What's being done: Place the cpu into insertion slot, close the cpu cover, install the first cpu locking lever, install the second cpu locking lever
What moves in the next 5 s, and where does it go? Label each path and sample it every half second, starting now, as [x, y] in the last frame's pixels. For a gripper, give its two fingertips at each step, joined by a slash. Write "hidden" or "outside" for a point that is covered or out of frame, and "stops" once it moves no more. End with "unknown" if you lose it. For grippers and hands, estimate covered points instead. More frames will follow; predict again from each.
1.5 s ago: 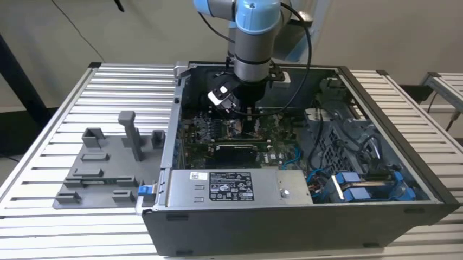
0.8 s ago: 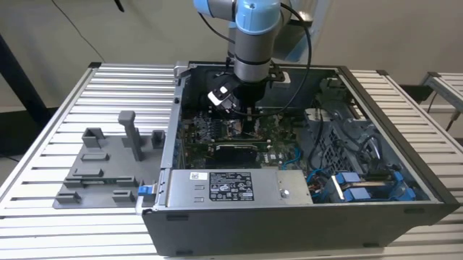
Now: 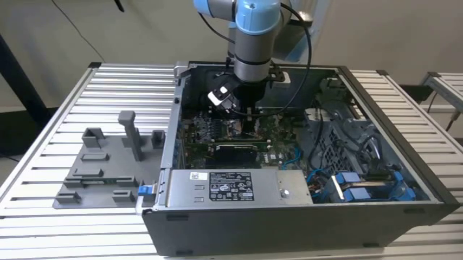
gripper: [245, 137]/[244, 125] [245, 137]/[244, 124] [246, 134]/[244, 120] [246, 129]/[245, 115] [247, 128]/[245, 114] [247, 128]/[245, 114] [247, 127]/[245, 114] [248, 126]/[246, 116] [255, 125]/[253, 117] [255, 123]/[254, 119] [256, 121]/[256, 121]

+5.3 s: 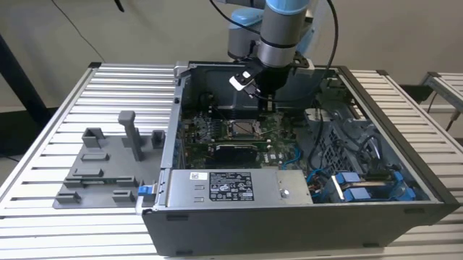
gripper: [261, 121]/[261, 121] [267, 121]/[267, 121] [268, 121]/[268, 121] [269, 121]/[269, 121] [271, 121]/[271, 121] [273, 121]/[273, 121] [275, 120]/[275, 120] [278, 119]/[278, 119] [282, 119]/[282, 119] [289, 119]/[289, 119] [288, 120]/[288, 120]

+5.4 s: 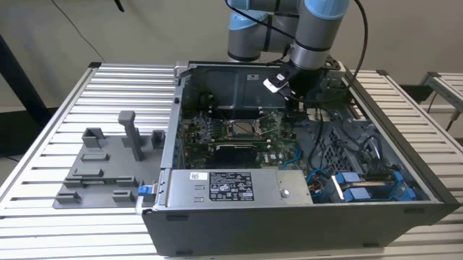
metal cpu cover: [267, 124] [267, 124] [267, 124] [267, 123] [266, 123] [265, 122] [264, 121] [263, 121] [261, 121] [260, 120] [257, 120]
gripper: [288, 121]/[288, 121] [286, 123]/[286, 123] [284, 123]/[284, 123] [284, 123]/[284, 123] [282, 122]/[282, 122] [281, 120]/[281, 120] [281, 118]/[281, 118] [279, 117]/[279, 116] [275, 116]/[275, 116] [270, 115]/[270, 115] [265, 116]/[265, 115]

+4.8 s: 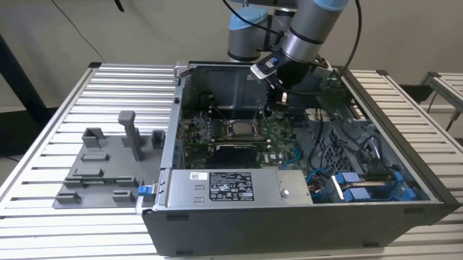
metal cpu cover: [258, 120] [256, 120] [253, 121] [249, 123] [246, 126] [243, 129] stops
gripper: [267, 116]/[267, 115] [262, 116]/[262, 115] [259, 116]/[259, 115] [256, 116]/[256, 115] [253, 116]/[253, 116] [249, 115]/[249, 115] [246, 115]/[246, 115] [244, 115]/[244, 115] [241, 115]/[241, 115] [238, 115]/[238, 115] [235, 115]/[235, 115]

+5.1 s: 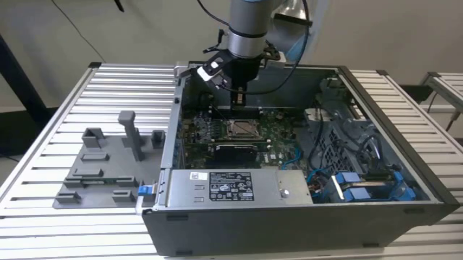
gripper: [234, 115]/[234, 115] [229, 115]/[229, 115] [225, 114]/[225, 114] [223, 111]/[223, 111] [222, 107]/[222, 107] [219, 105]/[219, 105] stops

